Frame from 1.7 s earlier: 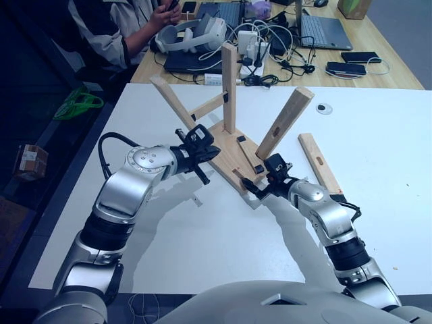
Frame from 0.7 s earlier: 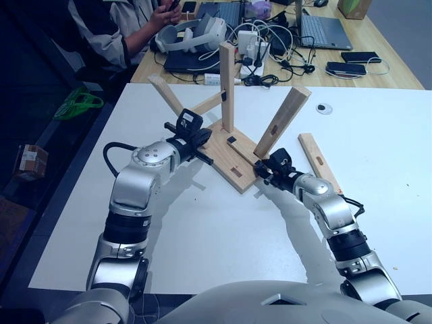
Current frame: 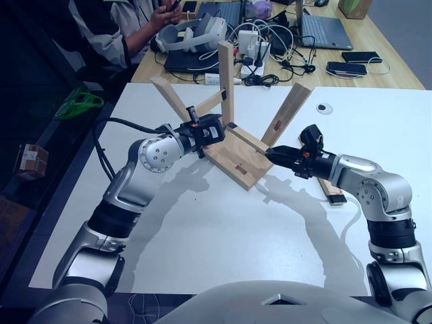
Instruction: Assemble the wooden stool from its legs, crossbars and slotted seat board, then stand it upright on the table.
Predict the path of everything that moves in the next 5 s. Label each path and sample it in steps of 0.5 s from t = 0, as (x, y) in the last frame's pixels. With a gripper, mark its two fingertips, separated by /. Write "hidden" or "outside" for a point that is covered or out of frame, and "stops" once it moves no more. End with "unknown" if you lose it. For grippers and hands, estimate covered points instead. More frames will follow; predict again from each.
short wooden crossbar with black ends: (249, 140) (245, 144) (242, 148) (247, 145) (257, 138) (268, 130) (272, 132) (302, 140) (320, 137) (329, 138) (332, 146)
left gripper: (224, 134)/(221, 116) (226, 137)/(225, 124) (227, 140)/(229, 131) (237, 145)/(237, 137) (251, 151)/(249, 142) (265, 157)/(261, 147) (271, 162)/(266, 152) (257, 150)/(251, 141) (252, 142)/(245, 134) (250, 139)/(243, 131) (247, 135)/(239, 128)
right gripper: (265, 155)/(268, 150) (261, 157)/(263, 152) (256, 159)/(258, 154) (257, 149)/(258, 144) (261, 132)/(260, 126) (266, 115)/(263, 108) (265, 116)/(265, 110) (300, 122)/(303, 119) (319, 121)/(325, 119) (330, 124)/(337, 121) (333, 131)/(340, 129)

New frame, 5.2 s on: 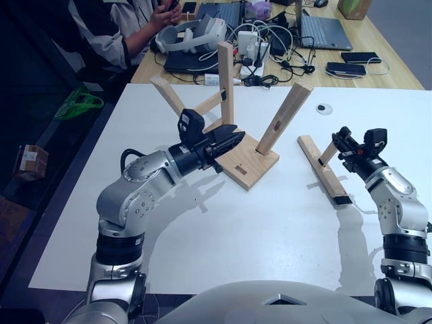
short wooden crossbar with black ends: (332, 148) (336, 131) (340, 114) (342, 107) (339, 117) (336, 126) (346, 91) (316, 121) (308, 124) stops
slotted wooden leg with black tip: (324, 169) (327, 152) (330, 135) (332, 129) (330, 138) (329, 147) (330, 115) (315, 140) (314, 140) (313, 140) (310, 141)
left gripper: (245, 133)/(238, 126) (244, 130)/(236, 124) (243, 127)/(235, 121) (240, 122)/(232, 116) (235, 115)/(227, 108) (230, 107)/(222, 100) (230, 97)/(223, 90) (238, 80)/(229, 73) (240, 82)/(231, 76) (242, 83)/(233, 77) (236, 98)/(227, 93)
right gripper: (333, 135)/(340, 132) (338, 116)/(346, 113) (344, 98)/(352, 94) (345, 90)/(354, 87) (341, 101)/(350, 97) (338, 111)/(346, 108) (358, 59)/(367, 58) (346, 69)/(357, 66) (319, 105)/(325, 102) (303, 112)/(314, 106) (304, 113)/(315, 107)

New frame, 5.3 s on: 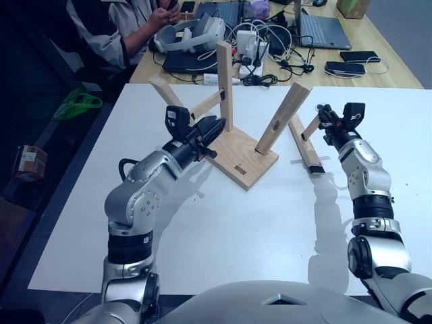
short wooden crossbar with black ends: (313, 126) (315, 127) (317, 129) (317, 130) (326, 113) (352, 31) hidden hidden (269, 4) (273, 7) (278, 14)
slotted wooden leg with black tip: (306, 142) (309, 144) (312, 146) (312, 146) (317, 130) (334, 55) (321, 31) (294, 35) (263, 46) (259, 53) (248, 61)
left gripper: (225, 119)/(217, 116) (218, 115)/(209, 113) (211, 112)/(202, 109) (210, 109)/(201, 107) (210, 101)/(201, 100) (233, 48)/(222, 48) (245, 22)/(232, 23) (250, 16)/(237, 17) (255, 16)/(242, 18) (257, 15)/(243, 18) (259, 14)/(244, 18)
right gripper: (319, 107)/(327, 105) (320, 111)/(327, 108) (320, 115)/(327, 111) (320, 116)/(326, 112) (332, 97)/(340, 93) (370, 18)/(381, 17) outside outside (331, 0)/(344, 0) (322, 0)/(335, 0) (311, 0)/(322, 0)

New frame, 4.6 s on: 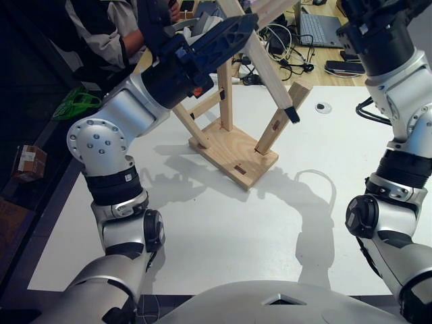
short wooden crossbar with black ends: (274, 8) (279, 15) (283, 20) (286, 25) (286, 30) (285, 32) (280, 24) (265, 55) (250, 87) (234, 119) (240, 114)
slotted wooden leg with black tip: (258, 54) (245, 62) (242, 64) (242, 63) (239, 65) (238, 67) (236, 63) (226, 84) (216, 105) (206, 126) (213, 126)
left gripper: (257, 15)/(244, 18) (259, 14)/(244, 18) (256, 13)/(242, 19) (253, 12)/(238, 19) (253, 18)/(238, 24) (254, 21)/(240, 27) (245, 12)/(233, 18) (239, 48)/(224, 49) (232, 84)/(215, 80) (225, 119)/(207, 111) (234, 119)/(214, 113)
right gripper: (321, 0)/(333, 0) (308, 0)/(320, 0) (310, 0)/(321, 0) (315, 0)/(326, 0) (314, 0)/(324, 0) (306, 0)/(317, 0) (298, 74)/(306, 71) (287, 105)/(296, 98) (275, 136)/(286, 126) (264, 167)/(275, 153) (289, 151)/(300, 138)

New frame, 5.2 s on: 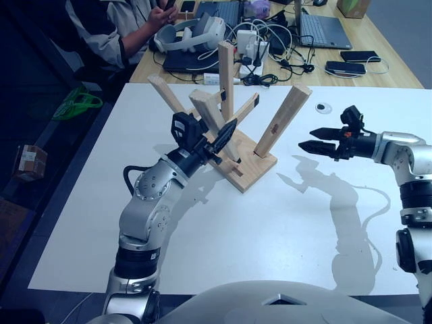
short wooden crossbar with black ends: (243, 112) (239, 131) (236, 149) (236, 150) (241, 151) (244, 152) (247, 147) (249, 144) stops
slotted wooden leg with black tip: (216, 126) (217, 131) (217, 135) (217, 136) (225, 144) (216, 146) (217, 152) (213, 155) (211, 173) (212, 182) (212, 182)
left gripper: (237, 119)/(217, 113) (237, 125)/(217, 118) (238, 130)/(217, 123) (237, 131)/(216, 123) (246, 140)/(232, 130) (236, 143)/(222, 131) (227, 146)/(210, 135) (216, 161)/(194, 148) (201, 189)/(181, 171) (209, 164)/(189, 144) (232, 153)/(210, 131)
right gripper: (298, 144)/(309, 132) (299, 160)/(307, 143) (299, 176)/(305, 153) (265, 173)/(277, 142) (264, 171)/(276, 140) (254, 166)/(261, 131) (259, 163)/(269, 129) (261, 161)/(272, 131) (258, 158)/(273, 137) (258, 161)/(270, 150) (260, 160)/(266, 155)

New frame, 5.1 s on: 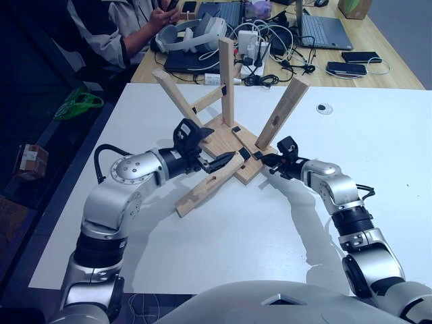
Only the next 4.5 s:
partly assembled wooden stool: (236, 125) (236, 125) (236, 125) (236, 125) (237, 124) (242, 124) (258, 127) (255, 126) stops
short wooden crossbar with black ends: (247, 142) (246, 141) (246, 141) (246, 141) (246, 141) (250, 140) (266, 142) (264, 143) (266, 145) (275, 153)
slotted wooden leg with black tip: (212, 182) (212, 182) (212, 182) (212, 182) (212, 182) (213, 183) (221, 192) stops
left gripper: (236, 153)/(215, 131) (236, 157)/(215, 134) (238, 154)/(217, 131) (230, 144)/(207, 124) (199, 117)/(174, 109) (199, 104)/(176, 99) (227, 123)/(205, 108) (225, 129)/(202, 114) (216, 162)/(198, 142) (215, 223)/(206, 196)
right gripper: (261, 159)/(265, 156) (253, 162)/(261, 155) (251, 166)/(267, 152) (266, 172)/(284, 151) (264, 158)/(285, 141) (265, 157)/(286, 141) (274, 164)/(291, 149) (271, 160)/(282, 150) (277, 158)/(281, 153) (292, 165)/(295, 158)

